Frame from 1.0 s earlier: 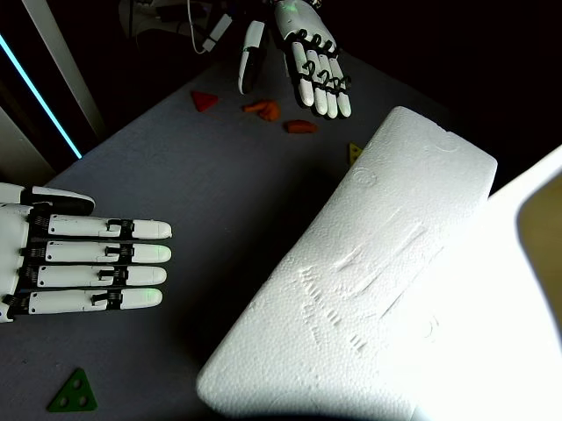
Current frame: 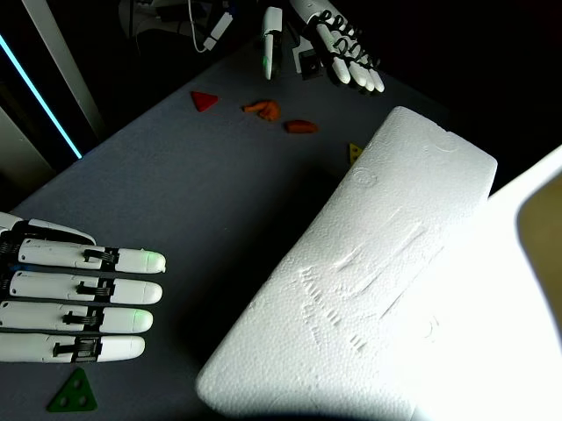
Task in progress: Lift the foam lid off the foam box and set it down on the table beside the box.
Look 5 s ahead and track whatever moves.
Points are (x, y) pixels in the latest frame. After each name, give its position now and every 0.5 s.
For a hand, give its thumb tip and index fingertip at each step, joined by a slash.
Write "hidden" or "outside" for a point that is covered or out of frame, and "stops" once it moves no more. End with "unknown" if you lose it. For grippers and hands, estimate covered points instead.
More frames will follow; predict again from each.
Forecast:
left robot hand: (95, 243)/(164, 263) (110, 262)/(169, 334) (150, 291)/(220, 373) (169, 325)/(235, 396) (189, 360)/(249, 419) (201, 356)/(257, 419) (213, 356)/(264, 419) (225, 352)/(272, 419) (231, 343)/(276, 419) (232, 340)/(276, 419) (233, 337)/(276, 419)
right robot hand: (268, 78)/(347, 82) (310, 78)/(407, 58) (330, 85)/(452, 75) (346, 101)/(459, 90) (361, 118)/(466, 105) (367, 126)/(466, 118) (367, 136)/(465, 132) (368, 142)/(467, 141) (367, 145)/(465, 141) (367, 144)/(462, 136) (368, 143)/(460, 130)

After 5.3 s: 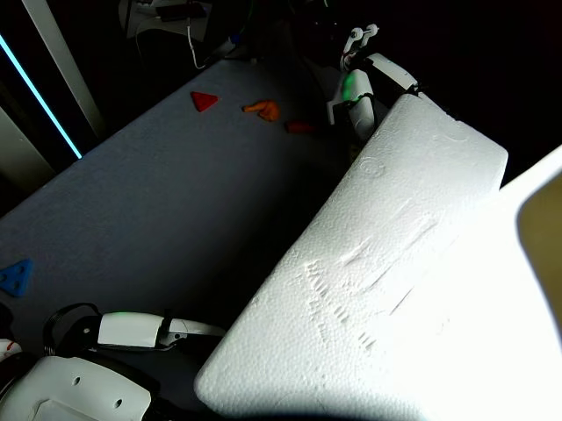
white foam lid: (377, 278) (360, 250) (321, 226) (274, 206) (250, 206) (230, 211) (210, 216) (210, 224) (212, 229) stops
left robot hand: (234, 335)/(277, 419) (190, 294)/(262, 419) (131, 260)/(218, 408) (82, 239)/(162, 366) (70, 238)/(142, 350) (67, 242)/(130, 342) (64, 247)/(117, 335) (72, 252)/(119, 332) (73, 250)/(115, 331) (75, 233)/(121, 305) (102, 208)/(165, 244)
right robot hand: (368, 142)/(458, 127) (364, 106)/(443, 85) (347, 75)/(421, 55) (321, 56)/(397, 38) (300, 63)/(377, 52) (281, 75)/(357, 72) (261, 88)/(338, 93) (257, 99)/(327, 115) (260, 100)/(331, 120) (260, 90)/(340, 106) (250, 86)/(330, 102)

